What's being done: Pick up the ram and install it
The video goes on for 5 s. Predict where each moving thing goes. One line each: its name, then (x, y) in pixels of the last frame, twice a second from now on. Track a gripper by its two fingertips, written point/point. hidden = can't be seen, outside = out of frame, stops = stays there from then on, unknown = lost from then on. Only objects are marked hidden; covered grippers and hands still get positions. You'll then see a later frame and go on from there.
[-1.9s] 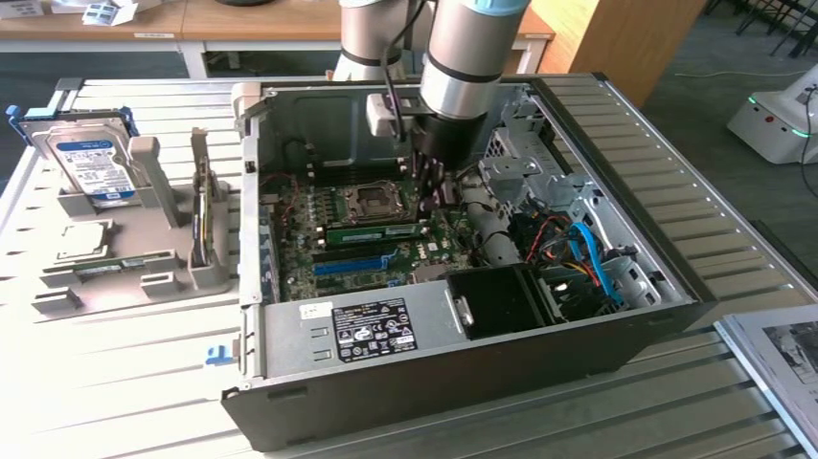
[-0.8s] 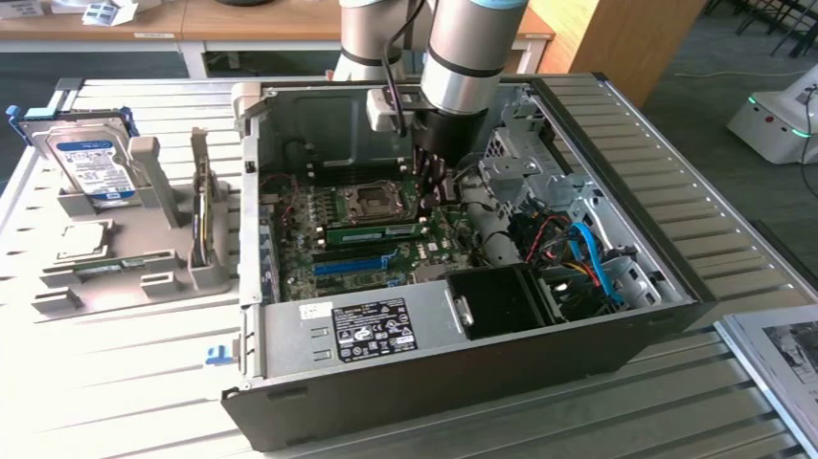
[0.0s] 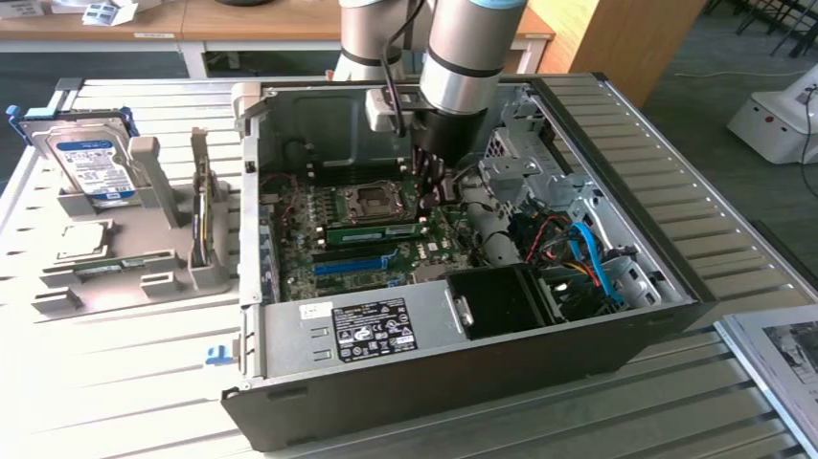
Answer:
black robot gripper: (423, 215)/(422, 209) (418, 215)/(417, 209) (411, 216)/(409, 210) (403, 217)/(402, 211) (395, 218)/(394, 212) (386, 219)/(386, 213) (378, 220)/(378, 214) (371, 221)/(371, 215) (365, 222)/(365, 215) (359, 222)/(359, 216) (354, 223)/(354, 216)

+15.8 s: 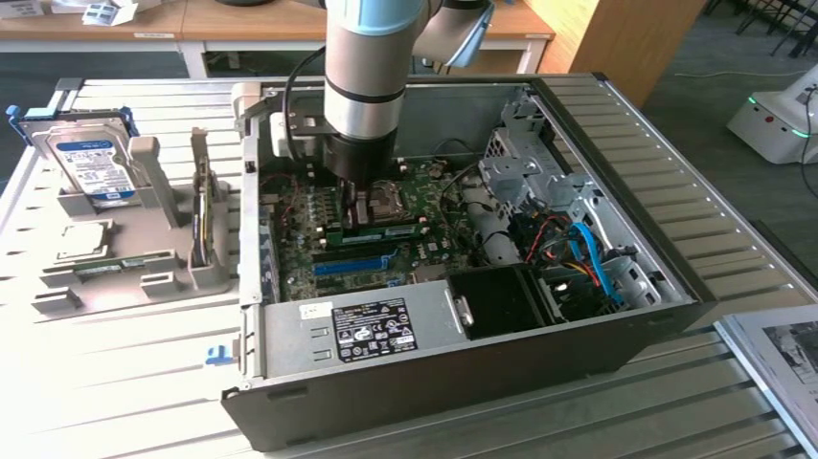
black robot gripper: (350, 232)/(350, 226) (350, 232)/(350, 226) (350, 232)/(350, 226) (350, 232)/(350, 226) (350, 232)/(350, 226) (350, 232)/(350, 226) (350, 232)/(350, 226) (350, 229)/(350, 223) (350, 222)/(350, 215) (351, 217)/(351, 211) (352, 212)/(352, 205)

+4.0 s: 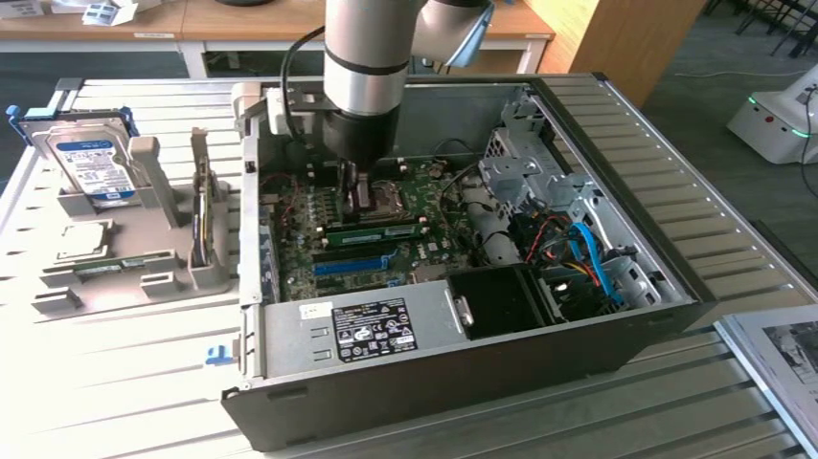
black robot gripper: (350, 222)/(350, 215) (351, 217)/(351, 211) (352, 212)/(352, 205) (352, 206)/(352, 200) (353, 200)/(353, 194) (353, 192)/(353, 186) (354, 185)/(354, 178) (354, 178)/(354, 171) (355, 172)/(355, 166) stops

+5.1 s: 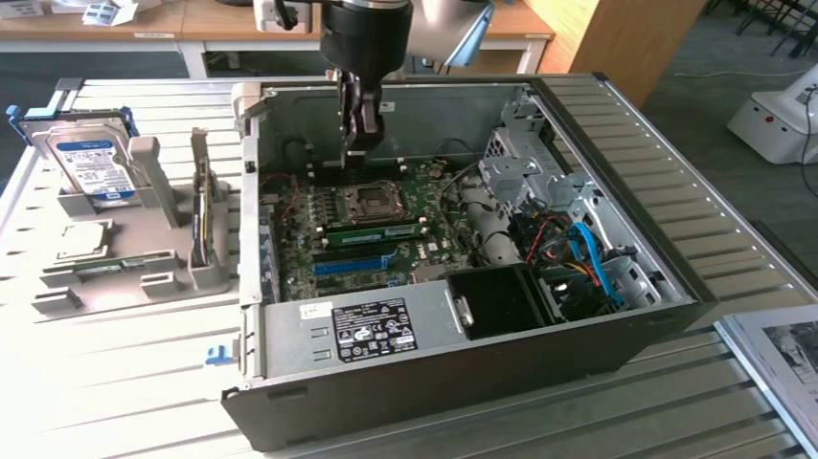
black robot gripper: (355, 167)/(355, 161) (357, 167)/(357, 161) (359, 167)/(359, 161) (361, 167)/(361, 161) (371, 166)/(371, 160) (381, 166)/(381, 159) (387, 165)/(387, 158) stops

